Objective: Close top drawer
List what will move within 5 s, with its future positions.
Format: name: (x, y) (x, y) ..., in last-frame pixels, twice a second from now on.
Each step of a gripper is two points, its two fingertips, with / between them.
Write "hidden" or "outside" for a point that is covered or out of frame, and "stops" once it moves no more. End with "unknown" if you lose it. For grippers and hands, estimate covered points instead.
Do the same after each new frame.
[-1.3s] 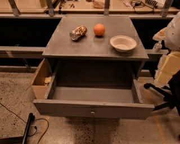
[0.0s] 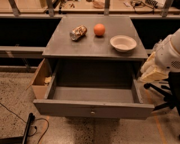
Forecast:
gray top drawer: (94, 91) (94, 91) (94, 91) (94, 91) (94, 91) (94, 91) (94, 91) (94, 91) (94, 90) (94, 87) (94, 84)
robot gripper: (141, 71)/(139, 80) (131, 86)/(129, 92) (128, 91)/(127, 96) (126, 97)/(125, 101) (124, 104)/(123, 107) (122, 108)/(121, 111) (120, 109)/(120, 112) (118, 109)/(117, 112) (116, 109)/(115, 112) (114, 105)/(114, 107) (113, 100)/(112, 103)

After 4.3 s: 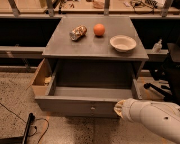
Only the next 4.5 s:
gray top drawer: (94, 88) (94, 85) (94, 82) (94, 80) (94, 79) (94, 79) (94, 78) (94, 75) (94, 73) (94, 71)
robot gripper: (115, 106)/(114, 109) (113, 102)/(112, 104) (113, 98)/(112, 100) (114, 94)/(113, 97) (115, 92)/(114, 95) (116, 92)/(115, 94) (115, 90)/(114, 93) (115, 86)/(114, 89) (116, 82)/(115, 85) (116, 80)/(116, 83)

